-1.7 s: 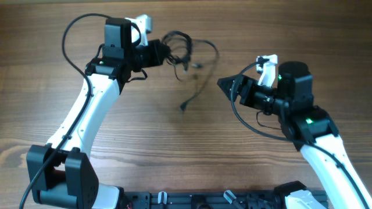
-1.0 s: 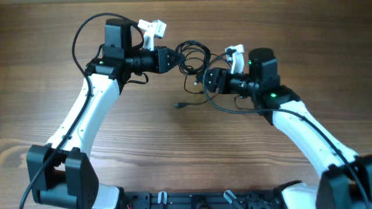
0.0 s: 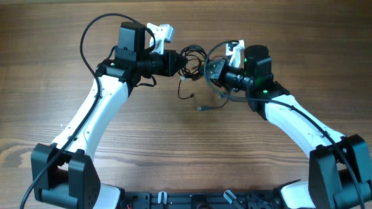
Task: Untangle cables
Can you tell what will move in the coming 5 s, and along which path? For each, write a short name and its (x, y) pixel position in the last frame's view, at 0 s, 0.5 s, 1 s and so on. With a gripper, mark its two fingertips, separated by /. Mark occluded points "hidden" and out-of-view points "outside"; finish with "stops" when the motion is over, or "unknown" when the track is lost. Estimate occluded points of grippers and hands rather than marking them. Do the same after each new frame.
thick black cable: (203, 75) (199, 74) (195, 77) (198, 92) (208, 106) (209, 105) (210, 105) (210, 104) (206, 100) (214, 73) (217, 80)
long thin black cable: (191, 67) (187, 67) (183, 72) (191, 96) (206, 119) (206, 119) (206, 119) (204, 118) (194, 109) (203, 59) (208, 67)
short thin black cable: (195, 65) (190, 64) (187, 67) (193, 89) (202, 113) (202, 113) (202, 113) (201, 112) (195, 100) (205, 55) (211, 64)
robot's left gripper: (186, 60)/(186, 61) (166, 53)/(166, 53) (184, 60)/(184, 60) (181, 68)/(183, 68) (164, 75)/(187, 70) (204, 97)/(218, 91) (203, 105)/(212, 102) (194, 103)/(209, 89) (197, 79)/(197, 79) (208, 49)/(208, 49) (213, 60)/(213, 60)
robot's right gripper: (200, 69)/(200, 69) (197, 73)/(208, 78) (200, 68)/(206, 71) (193, 99)/(193, 100) (216, 85)/(236, 93) (225, 77)/(246, 88) (233, 75)/(255, 87) (233, 80)/(256, 92) (233, 85)/(257, 97) (218, 81)/(239, 84) (220, 68)/(242, 72)

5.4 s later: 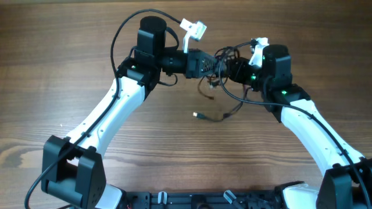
thick black cable: (223, 84) (274, 84) (254, 86) (236, 87) (231, 87) (233, 83) (214, 86) (179, 87) (160, 79) (163, 83) (195, 67)
long thin black cable: (219, 72) (282, 71) (256, 79) (235, 86) (231, 86) (231, 84) (211, 85) (178, 79) (164, 69) (167, 72) (206, 74)
short thin black cable: (223, 67) (287, 68) (260, 78) (238, 85) (234, 85) (236, 82) (215, 84) (179, 84) (162, 78) (165, 83) (217, 80)
robot's left gripper: (224, 66)/(224, 66) (192, 55)/(192, 55) (201, 68)/(211, 70) (193, 67)/(215, 67) (192, 63)/(213, 56) (237, 73)/(237, 73) (210, 53)/(210, 53) (179, 24)/(179, 24) (143, 12)/(143, 12) (154, 13)/(154, 13) (104, 14)/(104, 14)
robot's right gripper: (228, 62)/(229, 63) (292, 69)/(292, 70) (239, 67)/(243, 70) (221, 76)/(234, 76) (239, 79)/(261, 88) (269, 86)/(289, 105) (229, 75)/(249, 85) (182, 95)/(201, 95) (172, 94)/(190, 95) (166, 76)/(180, 78) (235, 82)/(235, 82)

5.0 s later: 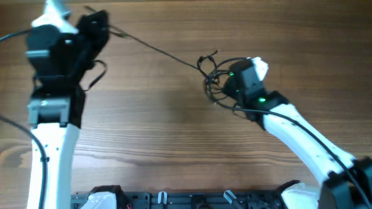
thick black cable: (195, 67) (163, 90) (165, 90) (167, 93) (169, 97) (169, 96) (166, 85) (160, 83) (153, 88) (161, 93) (179, 99)
long thin black cable: (206, 74) (173, 106) (180, 101) (185, 99) (186, 100) (185, 99) (180, 82) (178, 70) (175, 68) (188, 71) (214, 76)
short thin black cable: (217, 80) (177, 109) (185, 103) (190, 101) (191, 102) (189, 101) (184, 84) (182, 79) (182, 84) (198, 88) (225, 90)
robot's left gripper: (104, 14)/(104, 14) (132, 30)/(133, 29) (140, 66)/(160, 52) (162, 78)/(174, 85) (170, 88)/(180, 94) (175, 86)/(179, 89) (178, 72)/(178, 72) (170, 54)/(170, 54) (165, 38)/(165, 38) (82, 24)/(82, 24) (138, 48)/(154, 43)
robot's right gripper: (235, 82)/(235, 82) (183, 94)/(184, 94) (183, 85)/(183, 85) (196, 87)/(196, 87) (195, 87)/(195, 87) (195, 87)/(195, 87) (193, 88)/(198, 89) (185, 90)/(207, 94) (171, 72)/(185, 77) (251, 82)/(254, 84) (244, 74)/(265, 83)

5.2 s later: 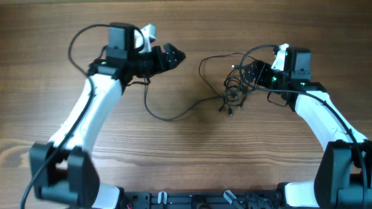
thick black cable: (186, 102) (186, 102) (186, 102) (185, 101) (181, 100) (178, 102) (167, 97) (165, 96) (163, 96) (165, 93) (199, 85)
long thin black cable: (224, 78) (224, 79) (225, 80) (223, 78) (214, 87) (210, 92) (190, 79) (184, 74) (180, 74) (178, 79) (192, 101)
short thin black cable: (235, 91) (236, 90) (236, 90) (233, 91) (227, 96) (222, 102) (203, 83) (195, 77) (192, 80) (206, 84) (267, 81)
robot's left gripper: (167, 64)/(185, 57) (175, 71)/(194, 61) (187, 80)/(211, 73) (185, 75)/(209, 67) (205, 71)/(222, 55) (213, 60)/(213, 60) (184, 37)/(184, 37) (187, 38)/(187, 38) (181, 36)/(181, 36) (147, 25)/(147, 25) (70, 19)/(70, 19)
robot's right gripper: (246, 67)/(264, 74) (243, 61)/(262, 67) (252, 65)/(258, 67) (239, 58)/(239, 58) (211, 76)/(211, 76) (200, 86)/(203, 84) (220, 82)/(243, 91) (188, 83)/(209, 79) (190, 79)/(195, 79) (205, 85)/(205, 85) (276, 69)/(276, 69)

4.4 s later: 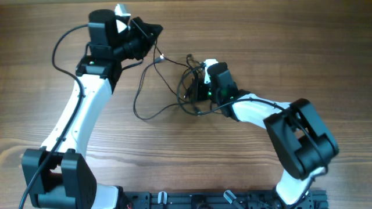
thick black cable: (158, 95) (193, 86) (205, 88) (203, 92) (203, 92) (203, 89) (197, 76) (177, 73) (166, 70) (163, 65) (148, 78)
long thin black cable: (176, 74) (189, 97) (198, 108) (201, 110) (202, 110) (203, 107) (191, 90) (171, 80) (160, 73) (116, 59) (116, 76)
short thin black cable: (194, 84) (255, 81) (275, 86) (272, 90) (272, 89) (271, 88) (251, 81) (224, 78) (225, 74) (247, 81) (249, 84)
robot's left gripper: (161, 28)/(161, 28) (76, 19)/(76, 19) (99, 38)/(102, 22) (190, 71)/(208, 54) (237, 112)/(251, 89) (240, 98)/(241, 97) (196, 61)/(196, 61) (185, 51)/(185, 51) (155, 43)/(155, 43) (65, 31)/(65, 31) (107, 46)/(125, 27)
robot's right gripper: (195, 85)/(195, 85) (267, 71)/(268, 71) (265, 67)/(288, 71) (274, 76)/(299, 90) (283, 78)/(306, 97) (282, 83)/(305, 102) (267, 78)/(286, 92) (205, 90)/(227, 83) (237, 77)/(238, 77) (301, 72)/(301, 72) (272, 67)/(295, 80)

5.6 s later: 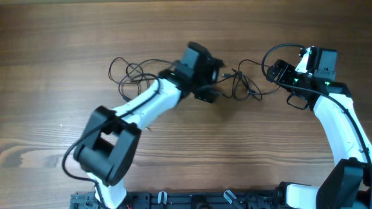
thick black cable: (148, 78) (148, 77) (150, 75) (146, 58) (141, 43) (132, 39) (138, 41) (154, 39) (136, 41) (97, 47) (58, 53)
long thin black cable: (131, 86) (131, 86) (133, 87) (136, 85) (142, 82) (162, 71) (148, 70) (143, 68) stops
short thin black cable: (245, 82) (240, 83) (233, 86) (259, 88) (278, 88) (267, 87) (256, 83) stops
robot's left gripper: (220, 92)/(226, 68) (213, 77)/(214, 77) (197, 63)/(197, 63) (99, 18)/(99, 18) outside (121, 18)/(122, 18) (140, 3)/(140, 3) (167, 14)/(167, 14) outside outside (24, 22)/(24, 22)
robot's right gripper: (269, 70)/(292, 82) (254, 71)/(275, 80) (247, 86)/(247, 86) (289, 95)/(290, 96) (274, 80)/(292, 94) (261, 74)/(279, 79) (241, 78)/(262, 78) (242, 79)/(263, 80) (242, 80)/(263, 82) (242, 81)/(263, 83) (245, 79)/(266, 85)

